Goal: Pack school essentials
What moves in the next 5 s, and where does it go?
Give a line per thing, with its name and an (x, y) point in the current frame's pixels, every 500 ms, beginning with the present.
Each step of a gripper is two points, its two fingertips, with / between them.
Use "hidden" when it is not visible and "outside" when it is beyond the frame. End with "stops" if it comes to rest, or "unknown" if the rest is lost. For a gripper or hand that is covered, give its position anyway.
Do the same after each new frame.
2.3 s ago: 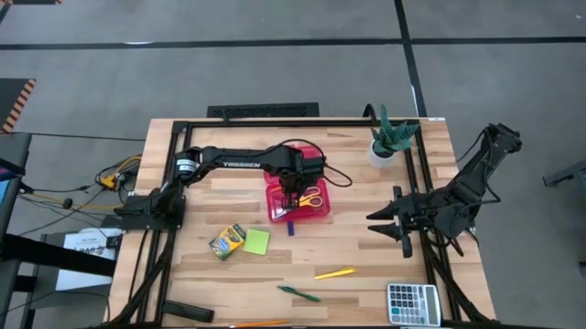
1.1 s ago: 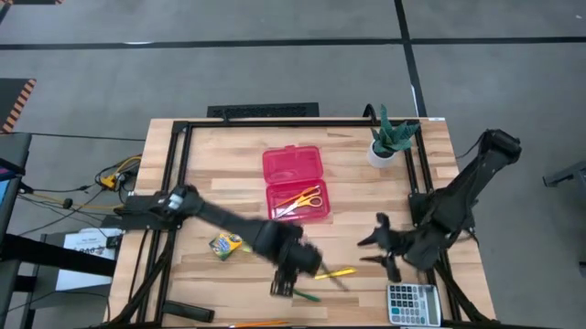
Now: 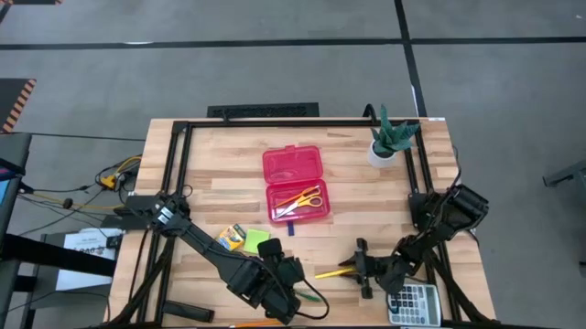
yellow pen: (335, 273) (333, 260) (335, 239) (341, 206) (367, 185) (376, 176) (376, 169) (358, 157) (357, 152) (347, 147) (344, 149)
robot's left gripper: (288, 265)/(292, 281) (288, 257)/(294, 273) (287, 235)/(297, 249) (317, 230)/(329, 243) (369, 202)/(376, 222) (325, 171)/(332, 185) (217, 168)/(227, 176) (234, 192)/(239, 194) (286, 174)/(284, 182) (328, 149)/(325, 158) (340, 144)/(339, 153)
robot's right gripper: (342, 270)/(342, 261) (342, 267)/(342, 264) (331, 243)/(332, 240) (346, 212)/(346, 208) (376, 194)/(376, 190) (382, 186)/(382, 182) (382, 182)/(382, 178) (362, 171)/(363, 167) (362, 165)/(362, 161) (351, 161)/(352, 158) (346, 164)/(347, 161)

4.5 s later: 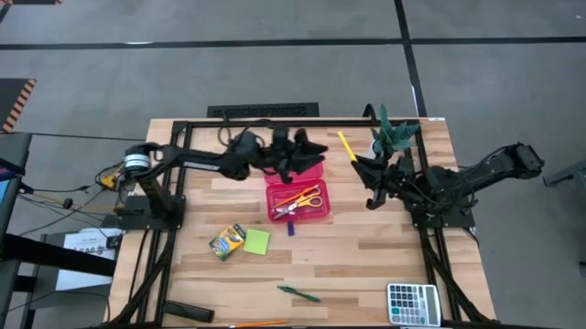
yellow pen: (347, 147) (344, 149) (341, 150) (339, 151) (297, 168) (291, 182) (290, 189) stops
robot's left gripper: (328, 149)/(325, 158) (340, 144)/(339, 153) (340, 148)/(340, 150) (336, 147)/(336, 147) (300, 164)/(300, 165) (290, 180)/(290, 181) (288, 180)/(289, 183) (298, 189)/(300, 195) (291, 194)/(294, 201) (281, 228)/(282, 237) (274, 236)/(275, 245)
robot's right gripper: (351, 161)/(352, 158) (346, 164)/(347, 161) (346, 164)/(347, 161) (348, 169)/(350, 160) (356, 175)/(359, 164) (358, 172)/(360, 162) (358, 172)/(360, 163) (344, 220)/(345, 208) (331, 271)/(328, 258) (315, 298)/(313, 283) (306, 298)/(309, 284)

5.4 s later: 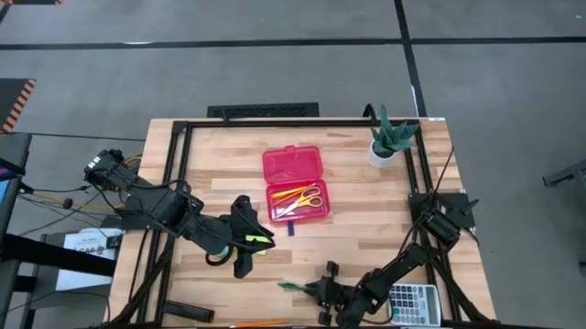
green pen: (299, 289) (309, 278) (318, 232) (314, 219) (310, 207) (304, 200) (302, 198) (300, 196) (291, 192) (281, 189) (280, 188)
robot's left gripper: (274, 236)/(275, 245) (276, 229)/(278, 238) (281, 229)/(284, 239) (304, 205)/(305, 214) (306, 196)/(306, 205) (306, 199)/(307, 201) (306, 191)/(307, 199) (307, 193)/(307, 194) (305, 180)/(305, 181) (286, 185)/(288, 186) (275, 185)/(276, 187)
robot's right gripper: (312, 291)/(313, 285) (314, 276)/(314, 275) (323, 237)/(324, 235) (325, 224)/(326, 221) (316, 210)/(317, 207) (312, 206)/(314, 202) (309, 203)/(311, 200) (309, 203)/(311, 199) (339, 208)/(346, 192) (353, 215)/(358, 203) (349, 220)/(353, 209)

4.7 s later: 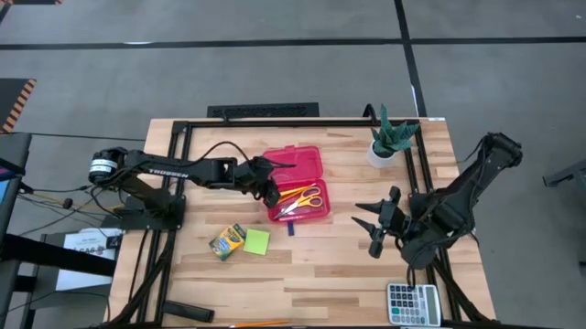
green pen: (277, 187) (282, 188) (287, 189) (290, 190) (283, 196) (279, 197) (287, 199) (293, 199) stops
robot's left gripper: (277, 186)/(278, 188) (273, 182)/(275, 184) (299, 175)/(300, 177) (304, 171)/(305, 173) (287, 191)/(288, 193) (280, 185)/(281, 187) (283, 189)/(284, 191) (285, 190)/(286, 196) (281, 224)/(283, 231) (251, 297)/(251, 306) (255, 320)/(255, 327)
robot's right gripper: (350, 218)/(355, 206) (349, 222)/(353, 211) (350, 226)/(354, 215) (350, 228)/(354, 217) (350, 228)/(354, 217) (350, 228)/(354, 218) (350, 231)/(353, 221) (351, 232)/(354, 222) (353, 236)/(356, 225) (350, 233)/(353, 223) (348, 234)/(351, 225)

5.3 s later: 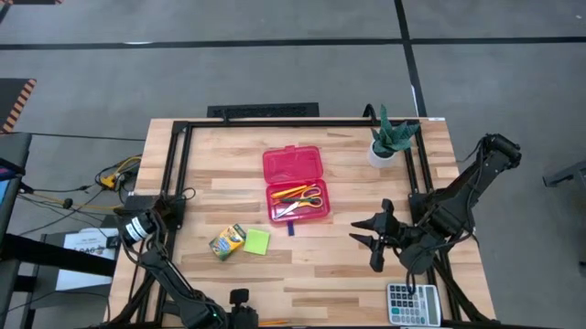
orange pencil: (260, 324) (260, 314) (261, 315) (273, 281) (287, 219) (293, 194) stops
robot's left gripper: (257, 322)/outside (256, 313)/(256, 321) (259, 309)/(259, 310) (272, 279)/(272, 279) (285, 223)/(285, 223) (287, 183)/(287, 184) (291, 188)/(292, 189) (293, 187)/(293, 189) (288, 188)/(289, 194) (248, 235)/(251, 249) (223, 238)/(229, 256)

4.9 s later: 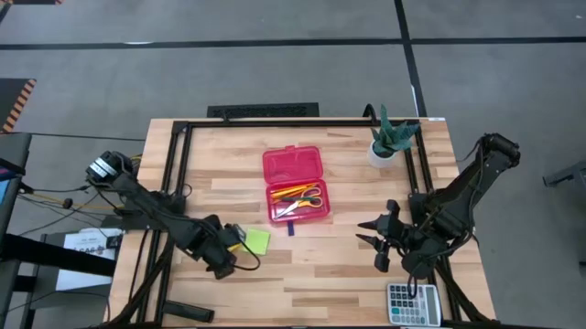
crayon box: (228, 241) (228, 241) (228, 241) (228, 240) (228, 239) (227, 238) (227, 237) (227, 237) (227, 237) (235, 241) (244, 246)
green sticky note pad: (256, 241) (256, 241) (256, 241) (256, 241) (256, 241) (256, 241) (256, 241) (256, 241) (256, 241) (264, 243) (274, 246)
robot's left gripper: (225, 241)/(231, 258) (222, 238)/(229, 254) (224, 236)/(230, 252) (225, 244)/(227, 249) (227, 248)/(227, 248) (225, 242)/(227, 243) (202, 242)/(212, 247) (206, 244)/(216, 248) (212, 236)/(222, 241) (238, 252)/(246, 259) (240, 235)/(248, 242)
robot's right gripper: (355, 235)/(357, 226) (354, 235)/(357, 226) (354, 235)/(357, 226) (354, 235)/(357, 226) (354, 235)/(357, 226) (348, 231)/(351, 222) (291, 230)/(295, 220) (259, 236)/(263, 227) (262, 235)/(265, 225) (277, 253)/(279, 242) (304, 249)/(308, 237)

